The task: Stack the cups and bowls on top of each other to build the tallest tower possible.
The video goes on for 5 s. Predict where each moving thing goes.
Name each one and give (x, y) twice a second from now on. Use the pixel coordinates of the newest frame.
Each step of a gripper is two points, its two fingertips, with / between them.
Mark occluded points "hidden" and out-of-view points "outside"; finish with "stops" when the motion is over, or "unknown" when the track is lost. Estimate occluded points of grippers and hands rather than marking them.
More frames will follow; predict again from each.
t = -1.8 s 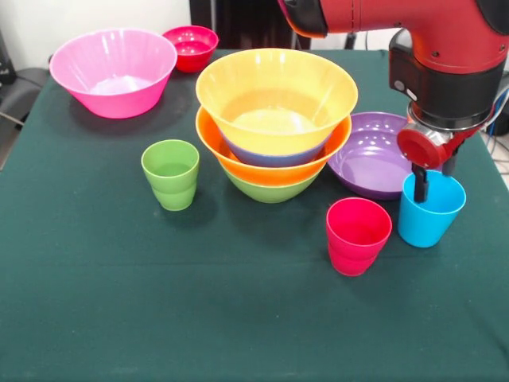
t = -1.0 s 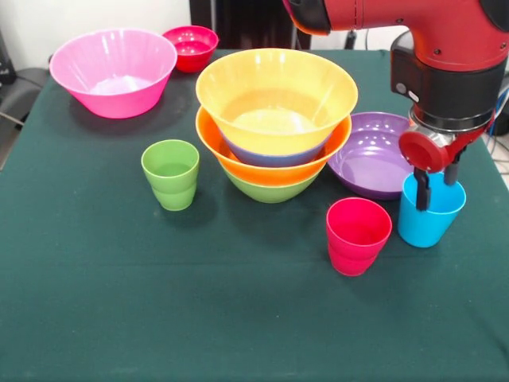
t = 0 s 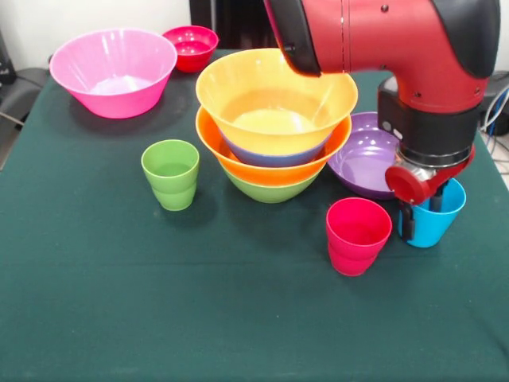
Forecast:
blue cup: (430, 209) (432, 206) (439, 194) (464, 160) (490, 117) (457, 60) (360, 20) (307, 22) (299, 38) (291, 58) (286, 68)
gripper: (434, 216)/(415, 233) (419, 218)/(411, 225) (421, 215)/(421, 215) (442, 186)/(442, 186) (481, 140)/(481, 140) (436, 88)/(436, 88) (334, 45)/(334, 45) (281, 49)/(281, 49) (279, 66)/(279, 66) (271, 87)/(271, 87) (267, 97)/(267, 97)

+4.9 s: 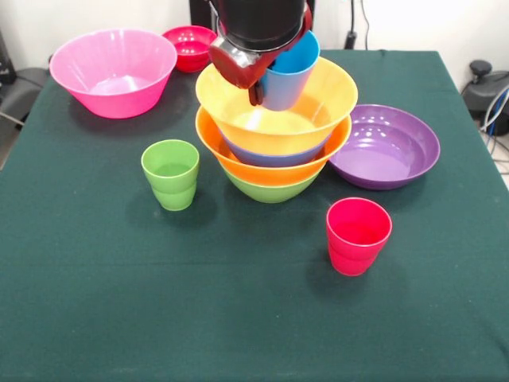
blue cup: (285, 68) (288, 69) (299, 68) (304, 66) (279, 60) (260, 74) (263, 95) stops
gripper: (267, 95)/(267, 95) (271, 96)/(271, 96) (284, 95)/(284, 95) (289, 93)/(289, 93) (263, 84)/(263, 84) (250, 72)/(233, 93) (268, 61)/(251, 84) (289, 45)/(274, 69) (301, 39)/(285, 64) (300, 62)/(282, 88) (240, 97)/(221, 125)

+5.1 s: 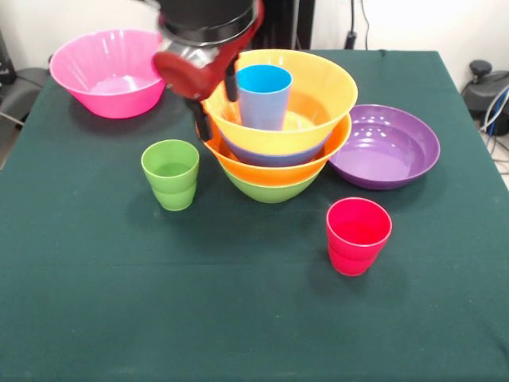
gripper: (234, 99)/(215, 128) (189, 124)/(175, 157) (165, 171)/(152, 205) (136, 195)/(122, 229) (142, 178)/(130, 212) (143, 152)/(131, 187) (153, 131)/(142, 167) (177, 141)/(170, 175) (181, 164)/(175, 197) (177, 165)/(170, 197) (167, 164)/(159, 195)

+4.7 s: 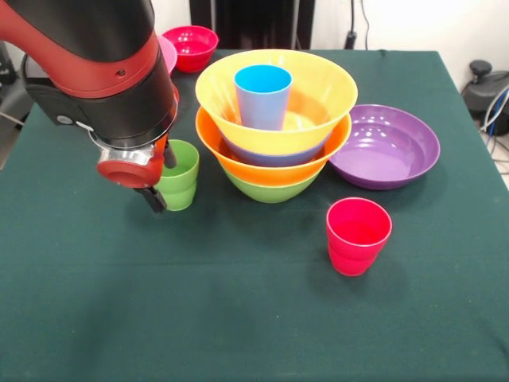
gripper: (174, 164)/(167, 196) (165, 164)/(157, 195) (171, 167)/(164, 198) (176, 173)/(170, 203) (171, 179)/(165, 208) (171, 183)/(165, 212) (165, 177)/(158, 206) (158, 158)/(151, 187) (179, 138)/(175, 166) (191, 145)/(187, 171) (187, 144)/(183, 170)

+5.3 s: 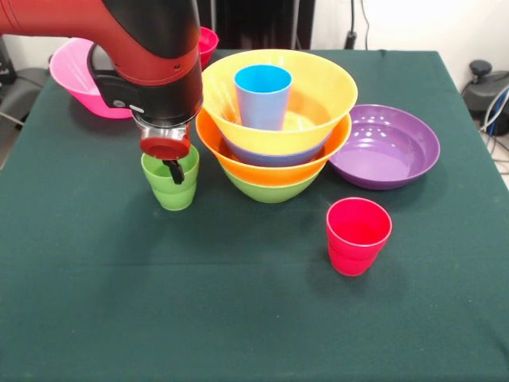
green cup: (171, 174) (171, 174) (172, 174) (174, 175) (170, 177) (166, 180) (151, 185) (135, 159) (153, 116) (232, 68) (328, 47)
gripper: (186, 144)/(183, 170) (192, 161)/(188, 187) (192, 179)/(188, 204) (184, 192)/(179, 216) (173, 205)/(173, 205) (169, 207)/(169, 207) (151, 216)/(151, 216) (129, 194)/(129, 194) (147, 153)/(147, 153) (238, 99)/(238, 99) (338, 82)/(338, 82)

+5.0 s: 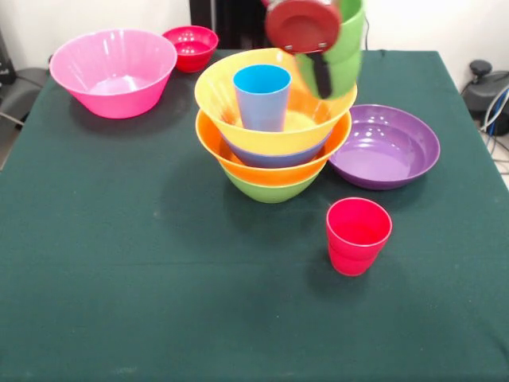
blue cup: (262, 99) (262, 99) (262, 99) (262, 99) (262, 99) (262, 99) (262, 98) (261, 97) (256, 94) stops
green cup: (328, 46) (333, 53) (336, 53) (340, 47) (338, 55) (331, 68) (327, 74) (319, 87) (310, 100) stops
gripper: (335, 82)/(335, 82) (347, 91)/(347, 91) (332, 89)/(332, 89) (341, 72)/(341, 72) (332, 85)/(332, 85) (326, 97)/(326, 97) (324, 99)/(324, 99) (318, 113)/(318, 113) (308, 129)/(308, 129) (303, 130)/(303, 130) (302, 115)/(292, 137)

